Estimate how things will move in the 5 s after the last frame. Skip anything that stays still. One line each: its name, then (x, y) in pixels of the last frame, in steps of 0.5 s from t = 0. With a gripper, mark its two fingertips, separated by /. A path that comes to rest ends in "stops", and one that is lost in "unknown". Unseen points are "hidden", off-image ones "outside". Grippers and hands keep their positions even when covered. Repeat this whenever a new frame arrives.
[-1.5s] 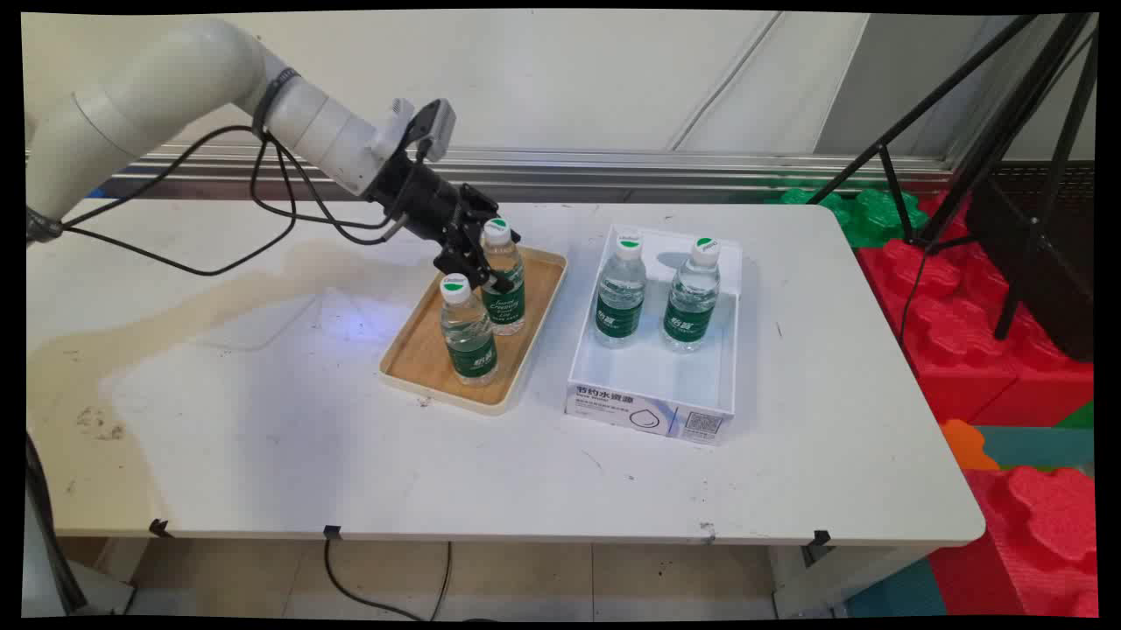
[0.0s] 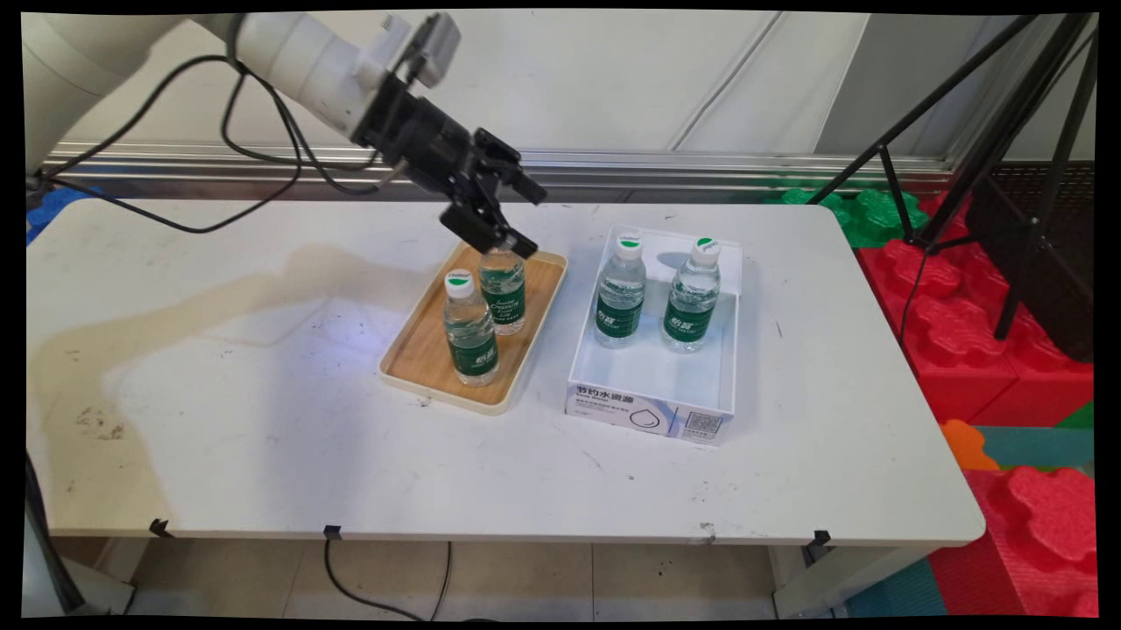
water bottle with green label: (620, 292) (620, 292) (620, 292) (620, 292) (620, 292) (623, 287) (621, 266) (608, 227) (577, 171) (537, 141) (517, 156)
black robot gripper: (529, 250)/(540, 196) (563, 275)/(570, 221) (597, 301)/(599, 247) (607, 318)/(608, 264) (620, 322)/(620, 270) (630, 308)/(630, 272) (627, 289)/(627, 250) (610, 252)/(612, 212) (572, 197)/(580, 158) (531, 166)/(540, 129) (511, 179)/(520, 143)

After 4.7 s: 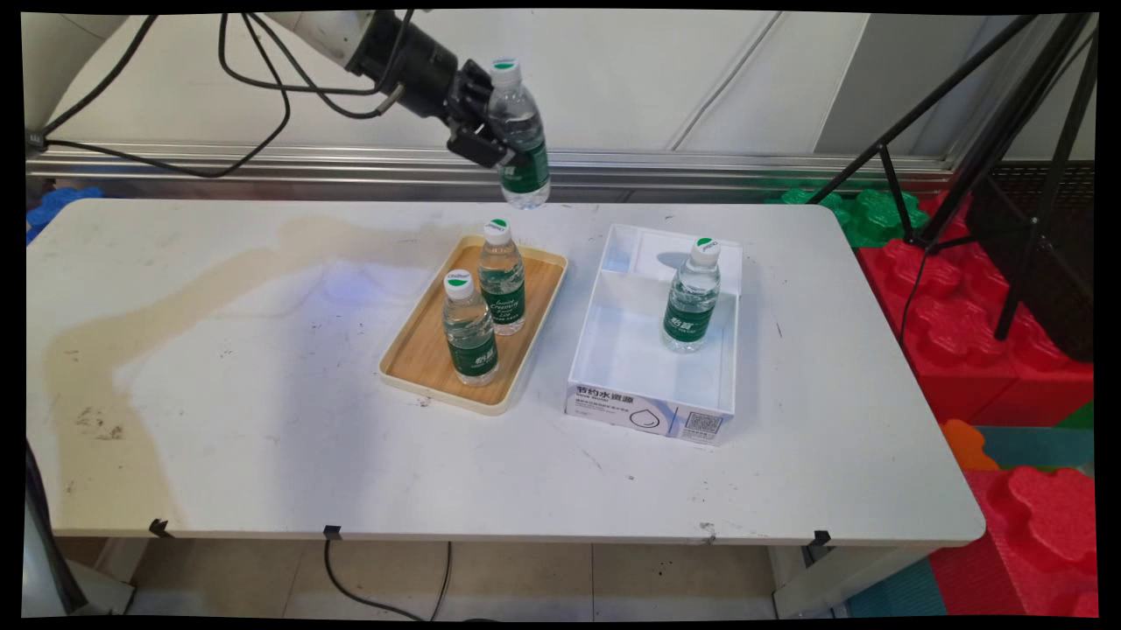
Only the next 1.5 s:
water bottle with green label: (518, 137) (515, 173) (511, 209) (520, 227)
black robot gripper: (513, 161)/(522, 124) (509, 195)/(518, 159) (504, 228)/(513, 194) (510, 243)/(519, 210)

